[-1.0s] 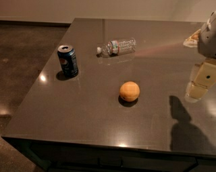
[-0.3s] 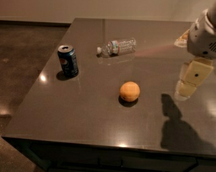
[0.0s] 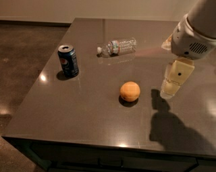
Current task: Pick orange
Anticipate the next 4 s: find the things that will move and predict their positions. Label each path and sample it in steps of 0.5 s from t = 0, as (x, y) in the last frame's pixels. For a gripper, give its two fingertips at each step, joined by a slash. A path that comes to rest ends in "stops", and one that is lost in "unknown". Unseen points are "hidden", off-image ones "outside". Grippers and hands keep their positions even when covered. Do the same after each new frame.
orange: (130, 91) (130, 91) (130, 91) (130, 91) (130, 91) (130, 91) (130, 91) (137, 77) (144, 63)
robot gripper: (165, 96)/(163, 46) (150, 104)/(149, 57) (140, 111)/(140, 66) (135, 115)/(134, 71) (130, 115)/(130, 74) (128, 108)/(127, 80) (127, 102)/(126, 82) (134, 89)/(132, 68) (142, 75)/(138, 53)

